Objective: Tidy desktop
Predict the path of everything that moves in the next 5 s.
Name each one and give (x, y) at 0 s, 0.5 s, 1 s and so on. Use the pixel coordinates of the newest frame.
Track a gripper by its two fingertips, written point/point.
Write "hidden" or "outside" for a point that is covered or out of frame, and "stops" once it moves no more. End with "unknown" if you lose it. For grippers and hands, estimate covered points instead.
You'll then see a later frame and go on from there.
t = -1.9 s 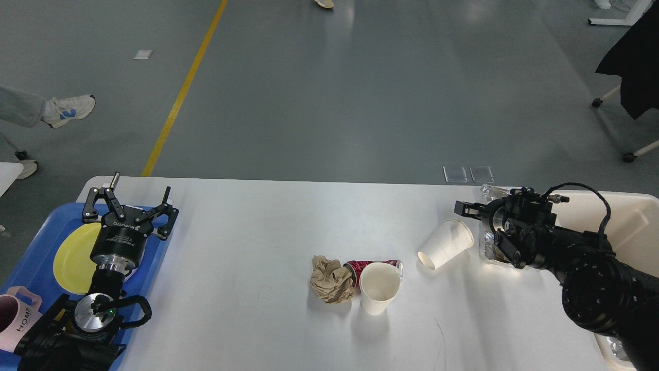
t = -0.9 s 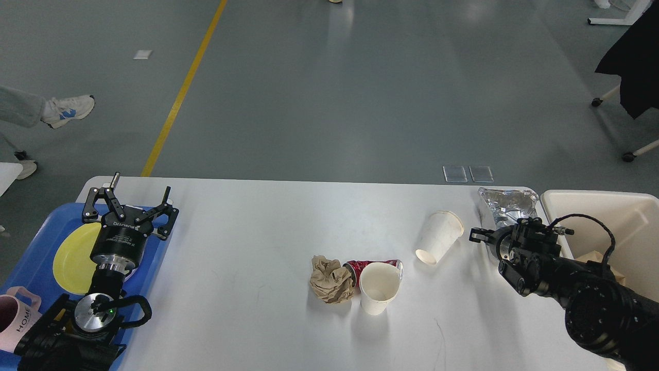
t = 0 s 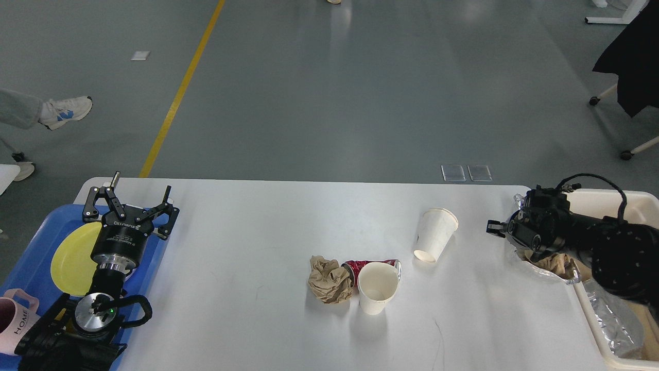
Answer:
crumpled foil tray with brown paper: (546, 240) (602, 217) (614, 240) (646, 248) (642, 279) (633, 292) (629, 296) (624, 300) (622, 306) stops
robot's right gripper: (513, 238)/(513, 238) (556, 199)/(556, 199) (571, 223)/(571, 223) (643, 254)/(643, 254) (633, 287)/(633, 287) (605, 303)/(605, 303) (605, 305)/(605, 305) (592, 283)/(639, 295) (594, 276)/(641, 289) (598, 238)/(649, 250) (567, 210)/(632, 200)

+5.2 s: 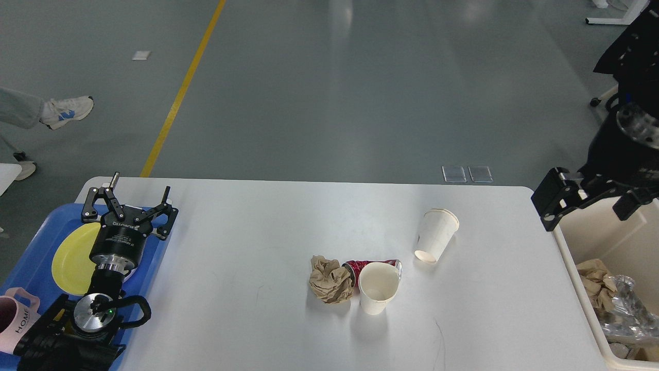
white paper cup: (437, 236) (437, 236) (437, 236) (437, 236) (437, 236) (437, 236) (437, 236) (447, 240) (458, 231) (537, 204) (584, 223)
robot's right gripper: (553, 222)/(620, 211) (509, 223)/(571, 217) (478, 192)/(529, 194) (426, 221)/(463, 231) (427, 232)/(461, 246) (424, 232)/(453, 244) (422, 234)/(444, 243) (445, 245)/(445, 245) (458, 230)/(458, 230) (541, 208)/(541, 208) (579, 231)/(579, 231)

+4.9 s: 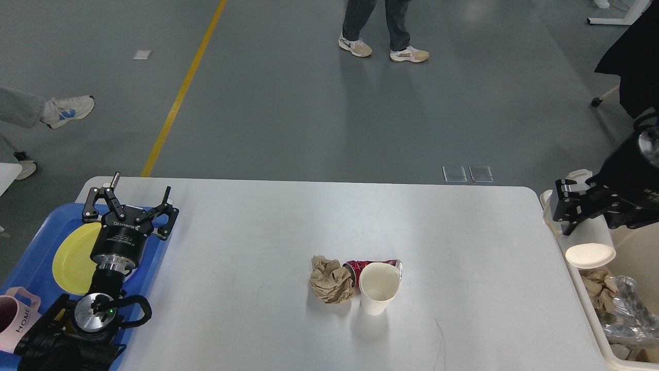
white paper cup: (584, 223) hidden hidden (640, 295) (638, 308) (637, 307) (606, 318) stops
robot's right gripper: (575, 232)/(575, 232) outside outside (640, 301)/(640, 301) (638, 316)/(639, 316) (618, 308)/outside (619, 302)/outside (649, 263)/outside (562, 226)/(626, 215) (510, 227)/(573, 214) (419, 249)/(468, 239)

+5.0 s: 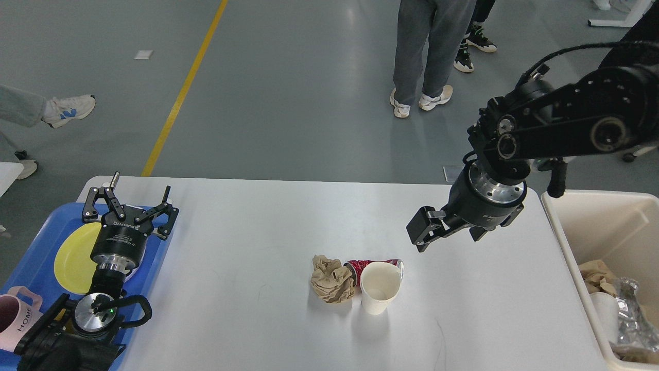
white paper cup: (379, 288) (379, 288) (379, 288) (380, 290) (392, 297) (444, 278) (500, 257) (571, 243) (648, 263) (645, 303) (630, 327)
robot's right gripper: (413, 251)/(461, 241) (371, 279)/(412, 273) (375, 290)/(397, 287) (391, 298)/(391, 298) (404, 301)/(404, 301) (452, 271)/(452, 271) (530, 256)/(530, 256) (592, 238)/(592, 238) outside outside (643, 327)/(643, 327)

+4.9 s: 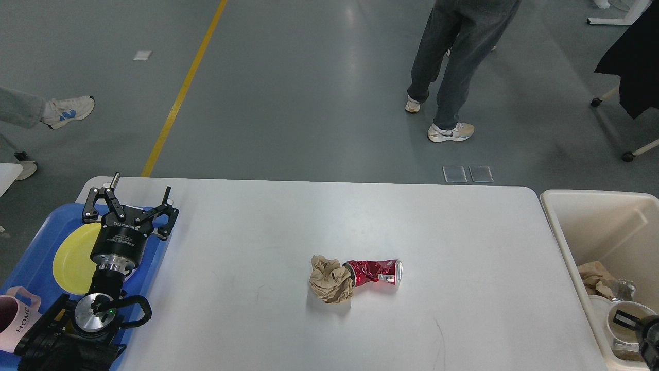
robot's right gripper: (641, 327)/(641, 327) (636, 326)/outside (638, 315)/outside (656, 293)/outside (595, 237)/(652, 236) (548, 231)/(613, 220) (512, 235)/(577, 226) (366, 252)/(412, 243) (314, 274)/(355, 266) (309, 275)/(348, 274) (312, 292)/(351, 291)

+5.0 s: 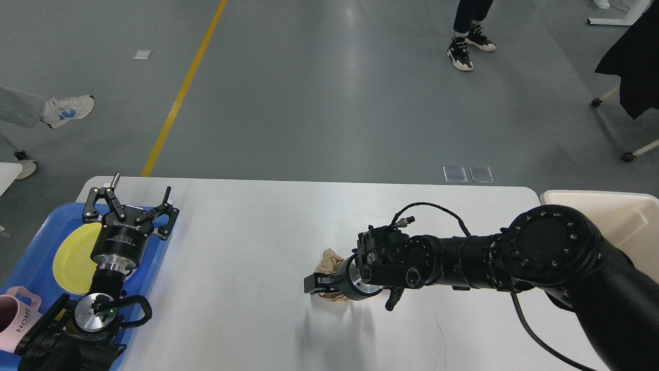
crumpled brown paper ball: (334, 277) (336, 275) (338, 277) (345, 281) (396, 265) (516, 247) (598, 248) (658, 265) (650, 328) (647, 328) (644, 329)
robot's right gripper: (312, 291)/(350, 290) (322, 280)/(354, 282) (341, 289)/(341, 289) (347, 292)/(347, 292) (399, 271)/(399, 271) (520, 248)/(520, 248) (603, 240)/(603, 240) outside (654, 335)/(654, 335) (650, 336)/(650, 336) (626, 328)/outside

